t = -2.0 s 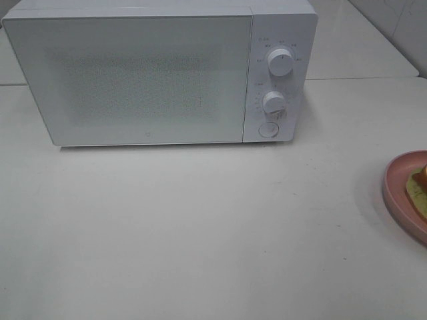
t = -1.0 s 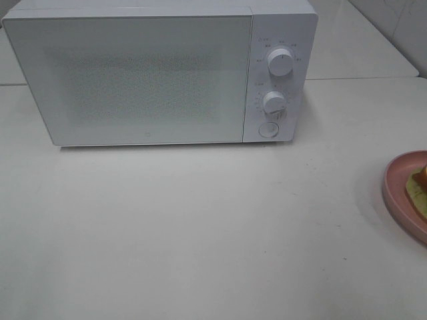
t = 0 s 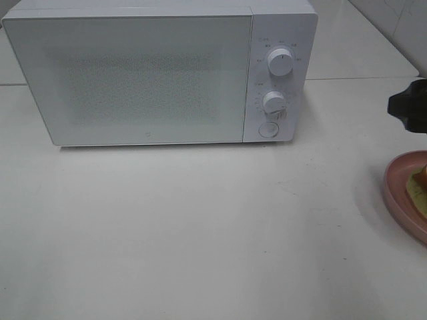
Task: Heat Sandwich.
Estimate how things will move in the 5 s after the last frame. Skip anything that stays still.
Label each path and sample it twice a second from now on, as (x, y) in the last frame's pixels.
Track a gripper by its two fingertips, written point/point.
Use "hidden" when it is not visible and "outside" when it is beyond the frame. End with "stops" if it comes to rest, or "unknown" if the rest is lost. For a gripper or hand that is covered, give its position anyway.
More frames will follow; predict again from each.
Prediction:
black robot gripper: (390, 108)/(391, 101) (324, 130)/(326, 125) (298, 144)/(301, 141) (286, 153)/(290, 151) (287, 155)/(291, 155) (296, 159)/(298, 163) (293, 160)/(294, 165) (285, 153)/(285, 158) (279, 146)/(280, 151) (275, 132)/(276, 137) (270, 129)/(270, 133)

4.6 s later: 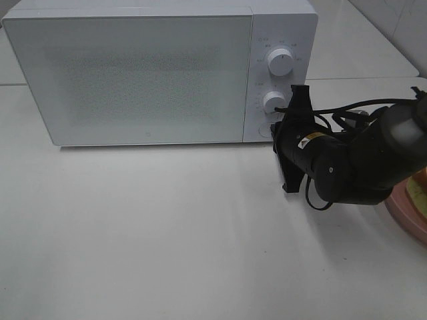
white microwave door: (137, 80) (137, 80) (137, 80) (132, 91) (108, 128) (83, 148) (76, 153) stops
black robot gripper: (274, 129)/(275, 133) (269, 129)/(270, 133) (267, 128)/(268, 132) (266, 127)/(267, 131) (266, 127)/(267, 131) (267, 128)/(267, 132) (276, 129)/(277, 134) (276, 141)/(277, 144) (291, 163)/(295, 164) (318, 195)/(323, 192) (324, 205)/(335, 200)

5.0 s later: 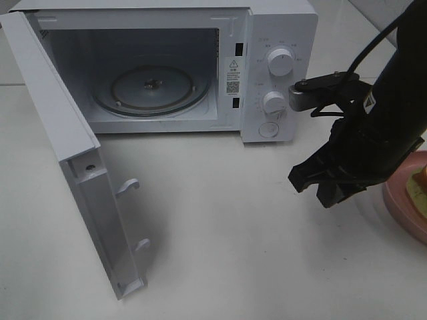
pink plate with sandwich: (424, 195) (424, 195) (424, 195) (424, 195) (424, 195) (424, 196) (424, 196) (426, 195) (426, 193) (426, 183) (422, 175)
black robot gripper: (324, 205)/(335, 200) (305, 223)/(367, 193) (347, 215)/(410, 193) (372, 209)/(426, 188) (370, 223)/(426, 202) (373, 231)/(421, 216) (384, 231)/(413, 220) (401, 226)/(407, 221) (404, 229)/(410, 222) (404, 213)/(409, 206) (388, 211)/(394, 203)

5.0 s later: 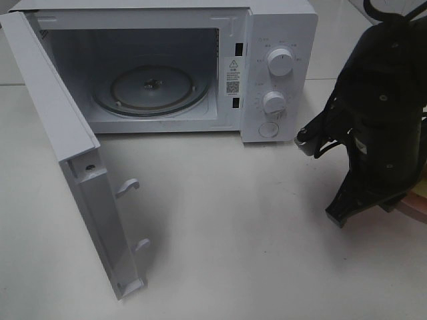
pink plate with sandwich: (422, 175) (410, 173) (380, 168) (349, 165) (315, 166) (281, 167) (252, 165) (243, 150) (221, 133) (191, 122) (162, 111)
black robot gripper: (388, 211)/(394, 203) (380, 208)/(384, 199) (367, 200)/(370, 191) (356, 204)/(358, 193) (338, 201)/(340, 191) (320, 199)/(323, 190) (304, 193)/(308, 184) (297, 175)/(302, 167) (273, 156)/(277, 148) (235, 143)/(240, 135) (201, 129)/(205, 122)

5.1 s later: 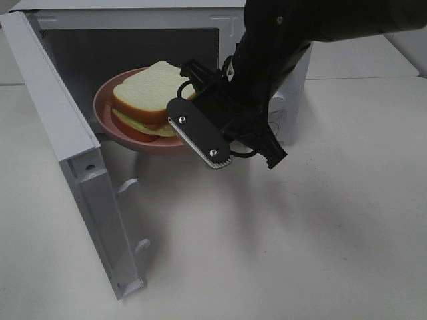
pink plate with sandwich: (156, 109) (148, 99) (139, 90) (133, 83) (128, 83) (130, 81) (136, 79) (142, 84) stops
black robot gripper: (195, 126)/(199, 119) (183, 116)/(187, 110) (171, 106)/(175, 100) (160, 100)/(163, 94) (152, 101)/(155, 95) (150, 100)/(153, 94) (153, 99)/(155, 93) (155, 105)/(156, 96) (172, 119)/(168, 65) (181, 114)/(173, 57) (196, 121)/(192, 63)

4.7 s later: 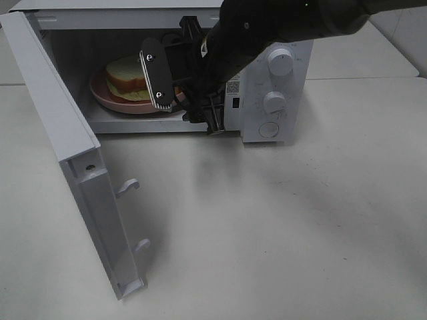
black robot gripper: (187, 118)/(177, 59) (202, 122)/(202, 65) (228, 137)/(245, 83) (292, 174)/(327, 125) (381, 187)/(404, 146) outside outside outside outside outside outside

